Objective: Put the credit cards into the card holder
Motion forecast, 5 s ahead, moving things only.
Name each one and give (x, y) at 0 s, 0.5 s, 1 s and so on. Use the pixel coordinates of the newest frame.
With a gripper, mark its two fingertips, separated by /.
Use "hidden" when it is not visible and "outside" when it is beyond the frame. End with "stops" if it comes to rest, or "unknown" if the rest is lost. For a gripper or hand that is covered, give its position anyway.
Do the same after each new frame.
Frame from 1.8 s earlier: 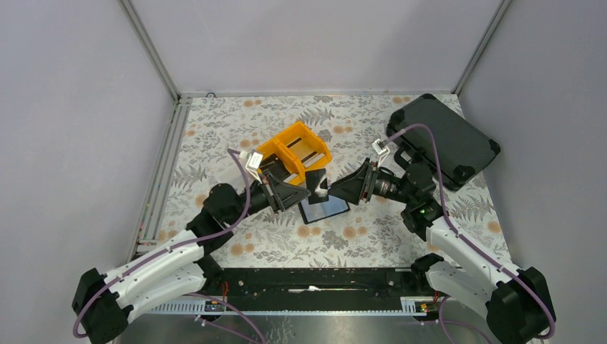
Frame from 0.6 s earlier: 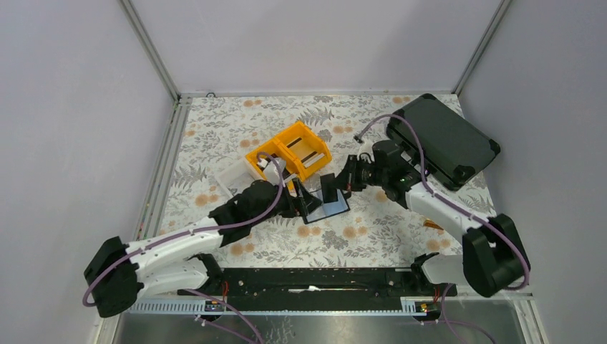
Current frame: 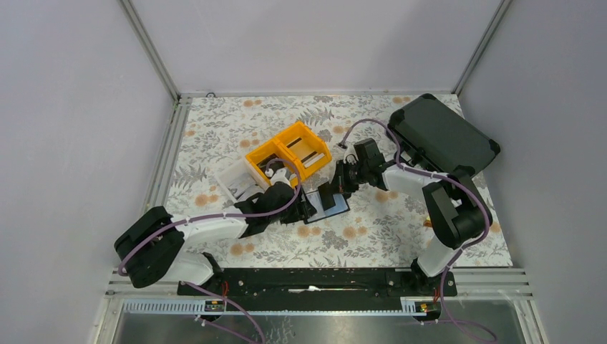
robot's right gripper: (327, 192)/(327, 192) (326, 195)/(326, 195) (326, 196)/(326, 196) (327, 198)/(327, 198) (330, 195)/(330, 195) (331, 199)/(331, 199) (329, 199)/(329, 199) (328, 199)/(332, 200) (329, 198)/(338, 198) (329, 198)/(336, 197) (317, 202)/(324, 202)

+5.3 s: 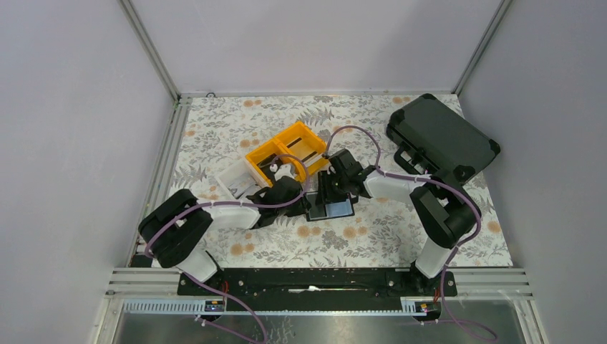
black credit card: (272, 166) hidden hidden hidden hidden hidden hidden hidden (285, 186) stops
yellow and white compartment bin: (274, 164) (275, 166) (278, 170) (278, 171) (278, 172) (279, 174) (280, 176) stops
robot's left gripper: (305, 206)/(310, 205) (292, 179)/(315, 179) (283, 173)/(305, 179) (281, 174)/(303, 182) (284, 178)/(306, 186) (285, 180)/(305, 188) (288, 184)/(299, 188) (289, 186)/(296, 188) (289, 185)/(293, 187) (288, 185)/(293, 187) (286, 185)/(298, 189)
robot's right gripper: (316, 203)/(324, 202) (324, 180)/(339, 178) (339, 180)/(356, 179) stops

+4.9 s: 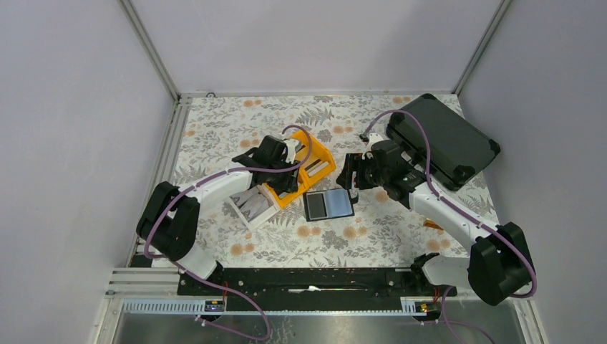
black credit card: (285, 187) hidden hidden hidden (286, 192) (287, 192) (285, 189) (280, 185) (293, 187) (318, 194) (321, 199)
robot's left gripper: (287, 186)/(297, 189) (284, 185)/(302, 191) (285, 189)/(303, 195) (286, 190)/(303, 196) (290, 192)/(298, 195) (291, 193)/(295, 195) (290, 192)/(292, 192) (284, 182)/(285, 183) (280, 159)/(281, 159) (316, 190)/(317, 190) (321, 195)/(321, 195)
robot's right gripper: (337, 180)/(354, 179) (337, 181)/(353, 179) (337, 181)/(353, 179) (337, 181)/(353, 179) (337, 182)/(354, 180) (337, 182)/(354, 181) (337, 182)/(354, 181) (338, 182)/(354, 180) (348, 188)/(367, 187) (351, 197)/(370, 197) (352, 198)/(366, 199)

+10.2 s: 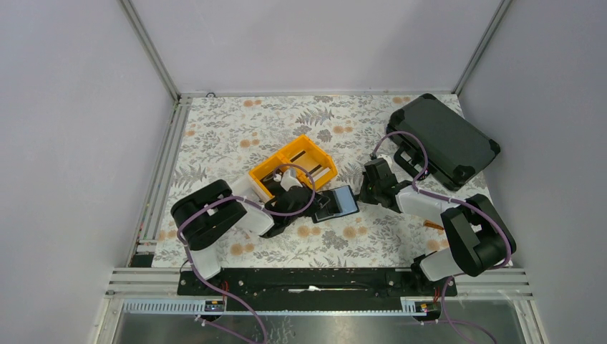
black credit card: (328, 203) (328, 203) (328, 203) (332, 202) (338, 200) (343, 198) stops
robot's left gripper: (327, 199)/(328, 198) (325, 201)/(330, 197) (321, 203)/(329, 198) (327, 204)/(335, 200) (332, 202)/(340, 199) (336, 200)/(344, 197) (331, 201)/(344, 196) (321, 205)/(335, 202) (314, 211)/(327, 209) stops
robot's right gripper: (361, 196)/(361, 196) (361, 196)/(361, 196) (361, 196)/(361, 196) (361, 196)/(361, 196) (361, 196)/(361, 196) (361, 196)/(361, 196) (360, 197)/(372, 199) (349, 196)/(355, 196) stops

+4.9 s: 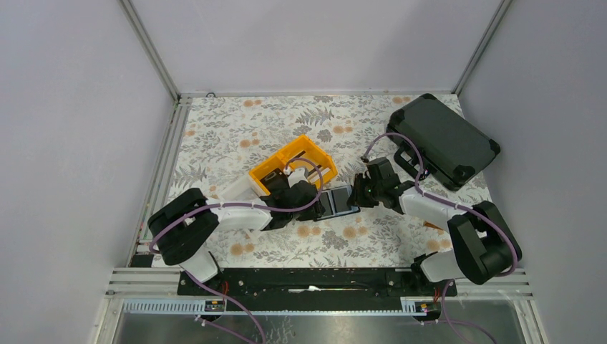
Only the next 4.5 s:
robot's left gripper: (314, 211)/(324, 209) (314, 211)/(324, 209) (316, 211)/(325, 209) (312, 206)/(321, 204) (316, 202)/(326, 201) (320, 204)/(330, 202) (323, 205)/(330, 204) (323, 203)/(329, 202) (320, 198)/(327, 196) (325, 199)/(331, 196)
robot's right gripper: (348, 202)/(352, 202) (344, 199)/(346, 199) (333, 202)/(336, 202) stops

